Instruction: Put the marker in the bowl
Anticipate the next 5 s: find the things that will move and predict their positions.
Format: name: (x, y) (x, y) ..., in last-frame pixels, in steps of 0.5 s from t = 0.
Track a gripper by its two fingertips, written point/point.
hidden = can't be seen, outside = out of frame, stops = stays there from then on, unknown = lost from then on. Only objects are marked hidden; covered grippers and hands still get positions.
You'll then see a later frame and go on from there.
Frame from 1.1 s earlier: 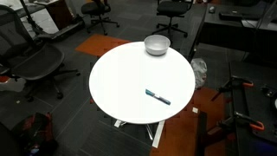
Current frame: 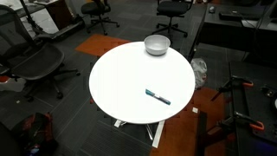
gripper: (264, 5)/(274, 16) (249, 27)/(253, 43) (224, 42)/(224, 58) (204, 57)/(201, 73) (189, 68)/(183, 84) (180, 77)/(171, 93) (171, 84)/(163, 99) (168, 86)/(160, 101) (167, 88)/(159, 102) (166, 90)/(158, 104) (163, 95)/(159, 102)

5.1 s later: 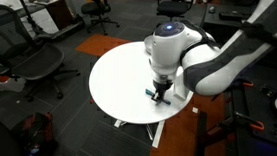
teal marker: (158, 97) (155, 89) (153, 82) (152, 60) (154, 40) (156, 34) (158, 31) (160, 29) (161, 34) (155, 46) (155, 47)
gripper: (162, 95)/(159, 101) (160, 97)/(158, 100) (155, 84)/(154, 87) (155, 60)/(153, 63) (156, 40)/(154, 42) (157, 30)/(154, 32) (159, 27)/(157, 29) (162, 31)/(160, 32) (162, 36)/(160, 37) (164, 34)/(156, 38) (165, 25)/(154, 31)

